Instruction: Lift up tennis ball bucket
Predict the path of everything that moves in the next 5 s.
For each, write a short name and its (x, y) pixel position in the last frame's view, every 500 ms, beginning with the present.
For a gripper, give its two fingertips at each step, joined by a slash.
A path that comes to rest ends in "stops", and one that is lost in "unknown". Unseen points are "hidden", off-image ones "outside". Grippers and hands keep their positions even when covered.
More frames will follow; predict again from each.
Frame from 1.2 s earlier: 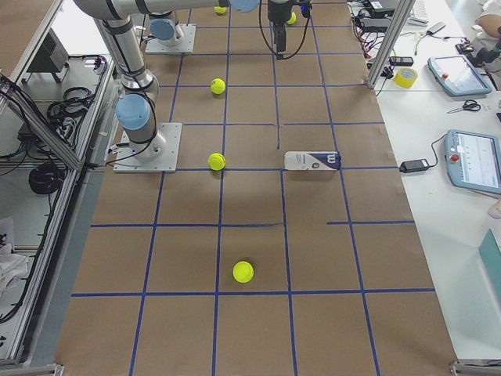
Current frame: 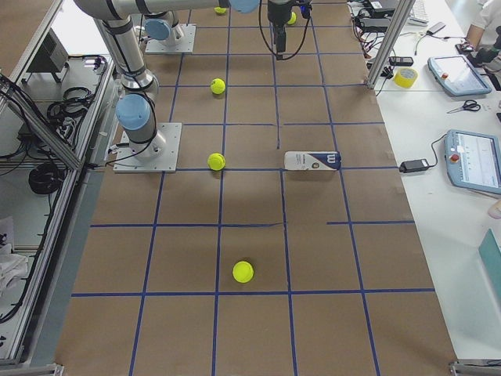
white and blue tennis ball can: (312, 161) (312, 161) (312, 161) (312, 161) (312, 161) (312, 161) (312, 161) (312, 160) (315, 147) (314, 124) (312, 101)
robot's right gripper: (277, 45)/(279, 60) (281, 42)/(283, 57) (294, 62)/(295, 79) (310, 113)/(311, 130) (316, 142)/(317, 159) (315, 152)/(316, 170) (311, 156)/(313, 173) (310, 160)/(312, 172) (313, 153)/(314, 163) (312, 119)/(315, 129) (307, 84)/(310, 93)

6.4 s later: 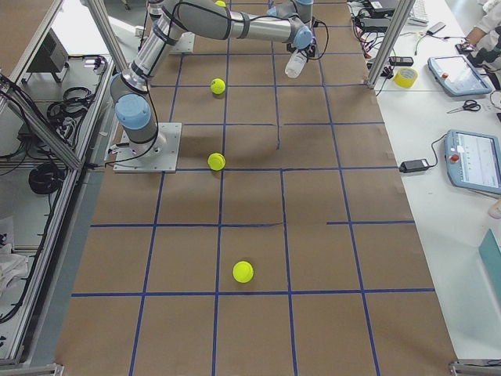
white and blue tennis ball can: (299, 59) (299, 62) (298, 64) (300, 65) (304, 64) (306, 64) (308, 64) (308, 64) (308, 64) (308, 64) (311, 60)
robot's left gripper: outside outside outside outside outside outside (291, 8)/(294, 9) (303, 28)/(306, 26) (305, 44)/(309, 41) (304, 53)/(308, 49) (306, 56)/(308, 54)
robot's right gripper: (294, 60)/(306, 63) (291, 66)/(304, 64) (289, 70)/(304, 67) (290, 65)/(307, 61) (300, 47)/(319, 44) (302, 40)/(321, 46) (294, 35)/(303, 47) (283, 29)/(285, 42) (272, 32)/(272, 46) (278, 31)/(277, 46) (277, 30)/(277, 46)

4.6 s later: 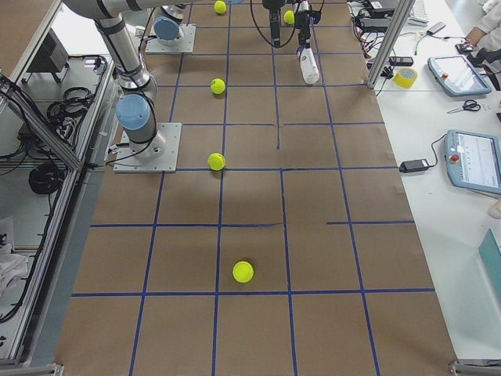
white and blue tennis ball can: (308, 64) (312, 60) (315, 55) (317, 47) (314, 39) (308, 41) (305, 45) (302, 49) stops
robot's left gripper: (304, 54)/(308, 50) (306, 55)/(308, 54) (317, 43)/(317, 43) (322, 30)/(322, 30) (312, 32)/(312, 32) (304, 37)/(304, 37) (302, 41)/(302, 41) (302, 36)/(300, 43) (300, 19)/(296, 29) outside outside

